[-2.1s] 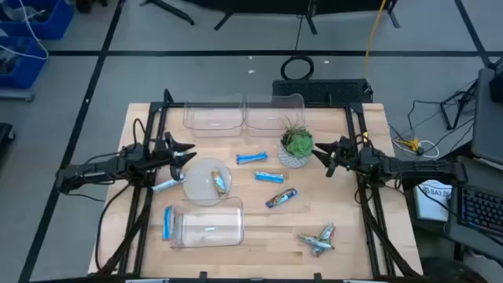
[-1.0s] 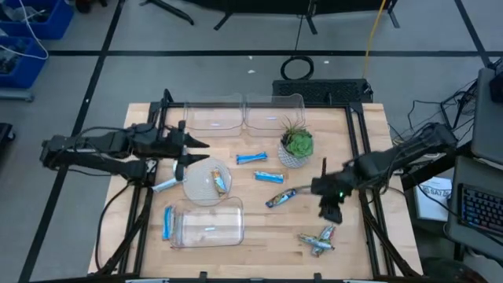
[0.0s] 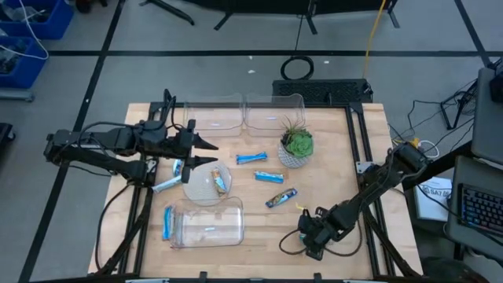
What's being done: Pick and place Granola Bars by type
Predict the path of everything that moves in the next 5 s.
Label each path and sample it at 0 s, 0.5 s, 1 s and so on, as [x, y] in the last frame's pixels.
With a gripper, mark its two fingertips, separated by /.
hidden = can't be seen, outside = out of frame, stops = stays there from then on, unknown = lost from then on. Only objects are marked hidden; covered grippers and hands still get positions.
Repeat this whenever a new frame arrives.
green and silver granola bar: [316, 242] [311, 213] [301, 145] [292, 112] [286, 112] [283, 114] stops
blue and tan granola bar: [219, 182] [219, 182] [219, 182] [219, 182] [219, 182] hidden hidden hidden hidden [227, 178] [228, 178]
robot's left gripper: [219, 149]/[219, 159] [219, 152]/[218, 163] [219, 146]/[219, 155] [219, 145]/[220, 154] [208, 152]/[214, 155] [207, 174]/[214, 173] [217, 187]/[224, 186] [216, 189]/[224, 188] [219, 183]/[226, 181] [220, 172]/[226, 170] [223, 174]/[228, 173]
robot's right gripper: [310, 242]/[312, 234] [309, 224]/[309, 224] [290, 127]/[290, 127] [281, 106]/[281, 106] [280, 107]/[285, 102] [279, 99]/[285, 90] [279, 104]/[284, 94] stops

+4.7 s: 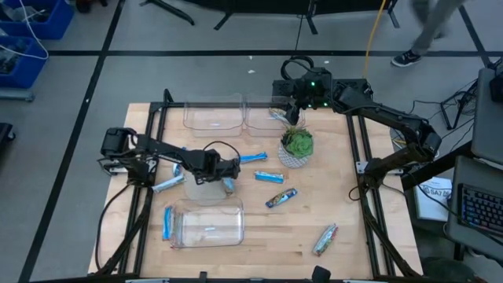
blue and tan granola bar: [226, 180] [229, 176] [232, 144] [235, 119] [239, 109] [246, 107] [251, 103] [255, 102] [257, 104] [258, 107] [259, 119]
robot's left gripper: [222, 174]/[228, 172] [227, 169]/[228, 169] [238, 134]/[239, 134] [236, 103]/[237, 104] [240, 98]/[242, 99] [246, 101]/[247, 102] [248, 101]/[249, 103] [230, 100]/[239, 105] [237, 111]/[243, 116] [241, 122]/[244, 126] [241, 128]/[244, 134]
robot's right gripper: [278, 105]/[282, 95] [278, 105]/[283, 95] [276, 114]/[279, 105] [256, 118]/[258, 107] [248, 118]/[251, 108] [243, 119]/[245, 111] [242, 119]/[243, 118] [256, 102]/[256, 102] [257, 105]/[257, 105] [258, 111]/[260, 110] [258, 109]/[261, 105]

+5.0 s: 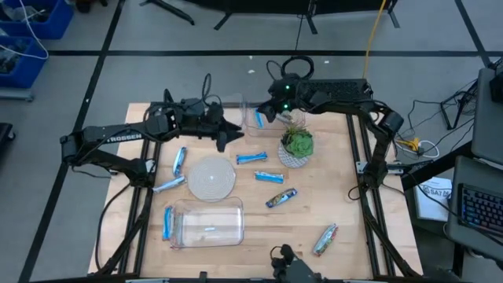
bright blue granola bar: [269, 177] [269, 177] [269, 177] [269, 177] [269, 177] [268, 168] [264, 145] [264, 130] [266, 125] [270, 117] [271, 107]
robot's left gripper: [241, 128]/[244, 134] [248, 140]/[248, 151] [256, 154]/[254, 168] [261, 168]/[258, 181] [266, 172]/[265, 184] [264, 173]/[264, 175] [263, 148]/[263, 148] [266, 130]/[266, 130] [268, 126]/[268, 126] [267, 124]/[269, 127] [236, 101]/[244, 113]
robot's right gripper: [258, 109]/[261, 105] [278, 108]/[280, 101] [298, 127]/[300, 119] [295, 131]/[296, 123] [295, 135]/[296, 127] [294, 137]/[294, 129] [295, 121]/[298, 111] [271, 119]/[276, 107] [269, 118]/[274, 108] [268, 116]/[268, 115] [276, 92]/[276, 92]

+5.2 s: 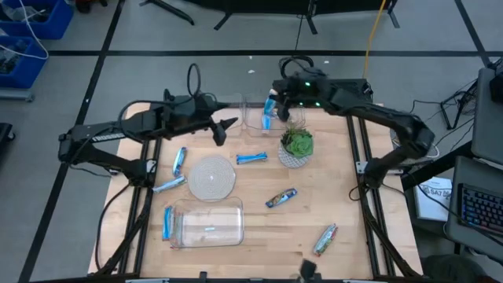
bright blue granola bar: [270, 103] [270, 116] stops
pale blue and silver granola bar: [168, 184] [168, 184] [168, 184] [168, 184] [168, 184] [168, 185] [168, 186] [168, 186] [167, 190] [187, 177] [227, 132]
robot's left gripper: [230, 105]/[238, 118] [223, 127]/[228, 138] [184, 156]/[190, 166] [170, 160]/[176, 173] [160, 172]/[169, 186] [171, 177]/[175, 191] [169, 177]/[173, 190] [171, 180]/[175, 191] [174, 189]/[175, 192] [192, 175]/[193, 175] [243, 122]/[243, 123]
robot's right gripper: [271, 95]/[271, 95] [268, 111]/[269, 110] [272, 105]/[275, 97] [270, 108]/[274, 97] [286, 121]/[288, 107] [289, 126]/[291, 112] [289, 131]/[291, 117] [289, 134]/[290, 119] [289, 128]/[290, 113] [296, 123]/[298, 108] [288, 120]/[291, 106]

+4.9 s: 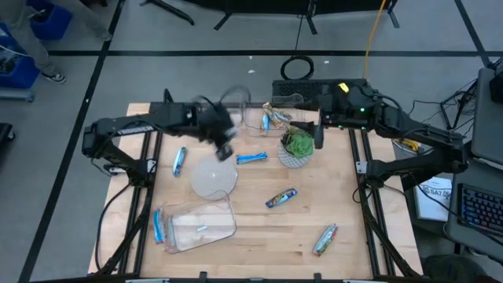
pale blue and silver granola bar: [219, 140] [256, 101] [270, 105] [275, 102] [275, 94] [275, 90] [278, 103] [275, 112] stops
robot's left gripper: [232, 137]/[232, 137] [263, 98]/[264, 99] [279, 104]/[280, 105] [280, 102]/[281, 105] [261, 96]/[268, 106] [235, 114]/[244, 123] [222, 132]/[230, 141] [188, 147]/[200, 148] [176, 157]/[189, 156] [170, 164]/[183, 163] [176, 166]/[187, 165]
robot's right gripper: [291, 121]/[294, 108] [275, 117]/[279, 104] [269, 118]/[273, 106] [271, 117]/[271, 115] [276, 101]/[276, 100] [276, 98]/[276, 97] [280, 111]/[280, 111] [281, 114]/[282, 112] [281, 109]/[283, 103] [291, 100]/[294, 91] [290, 107]/[293, 96]

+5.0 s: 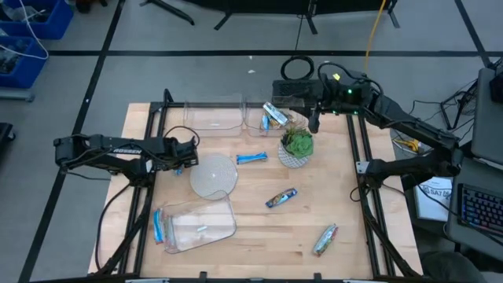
blue and white granola bar: [180, 160] [193, 152] [200, 133] [203, 119] [202, 119] [201, 123] stops
dark blue granola bar: [281, 198] [281, 198] [281, 198] [281, 198] [281, 198] [281, 198] [281, 198] [280, 200] [258, 167] [251, 126] [250, 119]
robot's left gripper: [176, 166]/[187, 165] [192, 157]/[193, 157] [204, 128]/[205, 128] [205, 113]/[206, 114] [198, 118]/[200, 119] [201, 120]/[206, 122] [206, 117]/[214, 122] [203, 112]/[211, 117] [216, 106]/[222, 112] [238, 97]/[240, 108] [243, 117]/[243, 128]
robot's right gripper: [290, 107]/[293, 96] [291, 104]/[294, 94] [292, 101]/[295, 91] [290, 107]/[293, 97] [277, 175]/[275, 164] [281, 203]/[278, 193] [289, 197]/[286, 188] [288, 195]/[288, 193] [268, 166]/[268, 166] [257, 121]/[257, 121] [254, 123]/[254, 122]

